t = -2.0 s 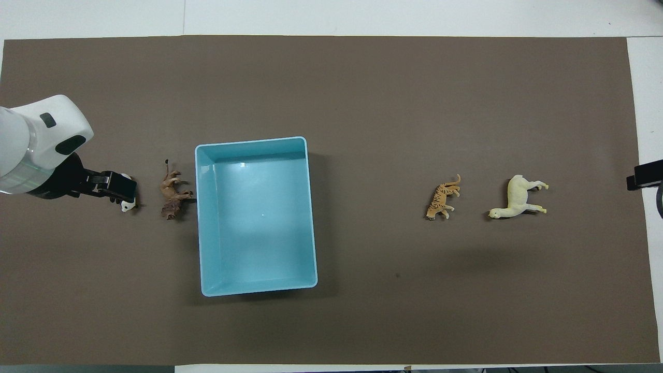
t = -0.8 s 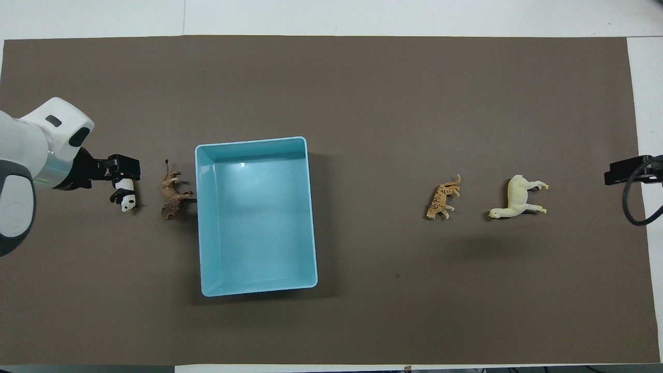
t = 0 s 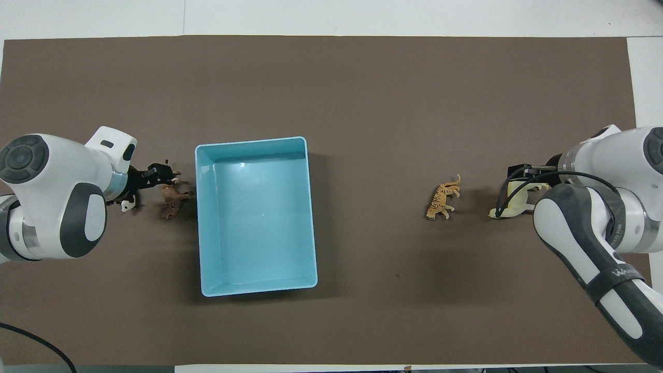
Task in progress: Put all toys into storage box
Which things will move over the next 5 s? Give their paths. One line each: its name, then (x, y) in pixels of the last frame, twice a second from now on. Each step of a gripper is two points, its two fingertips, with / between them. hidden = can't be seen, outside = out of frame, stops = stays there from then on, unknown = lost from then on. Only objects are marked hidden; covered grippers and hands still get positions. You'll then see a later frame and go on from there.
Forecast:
brown toy lion: (173, 194) (173, 194) (173, 194) (169, 195) (147, 186) (213, 182) (231, 203) (239, 212) stops
cream toy llama: (518, 198) (518, 198) (518, 198) (518, 197) (526, 186) (527, 180) (469, 192) hidden hidden hidden (282, 213)
robot's left gripper: (166, 181)/(131, 196) (173, 180)/(139, 196) (176, 186)/(147, 200) (170, 190)/(158, 195) (142, 176)/(128, 182) (228, 170)/(216, 179) (229, 176)/(197, 196) (130, 161)/(88, 173) (122, 173)/(83, 179) (132, 175)/(95, 178) (129, 178)/(106, 180)
robot's right gripper: (548, 181)/(510, 178) (541, 188)/(504, 183) (538, 192)/(502, 186) (525, 191)/(507, 188) (534, 175)/(514, 172) (541, 164)/(517, 163) (510, 167)/(485, 165) (355, 202)/(332, 198) (286, 208)/(267, 205) (311, 198)/(275, 187) (402, 148)/(358, 136)

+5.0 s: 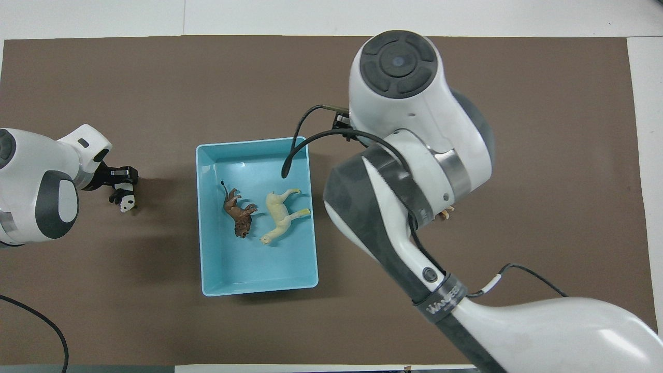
toy panda: (123, 193) (113, 186) (205, 182) (240, 201) (247, 200) (254, 199) (258, 198) hidden hidden (262, 200) (262, 200)
orange toy tiger: (443, 199) (443, 199) (443, 199) (441, 201) (432, 208) (424, 215) (417, 202) (304, 218) hidden (275, 247) (275, 247)
robot's left gripper: (128, 178)/(107, 179) (116, 163)/(92, 169) (229, 166)/(208, 177) (241, 172)/(204, 192) (199, 183)/(155, 198) (122, 199)/(74, 205) (115, 197)/(64, 199) (127, 181)/(74, 180) (119, 181)/(64, 181) (120, 179)/(66, 178) (111, 179)/(55, 178)
robot's right gripper: (408, 147)/(364, 135) (467, 161)/(430, 147) (457, 189)/(423, 176) (454, 196)/(421, 183) (451, 214)/(415, 202) (432, 215)/(412, 207) (433, 199)/(412, 191) (330, 197)/(305, 188) (288, 218)/(256, 206) (328, 190)/(286, 171) (493, 102)/(447, 96)

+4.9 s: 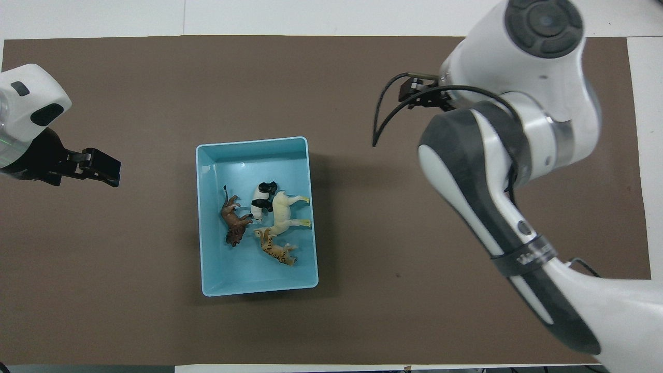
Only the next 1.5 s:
robot's right gripper: (460, 112)/(414, 104) (586, 102)/(536, 100) outside/(627, 158) outside/(620, 169)

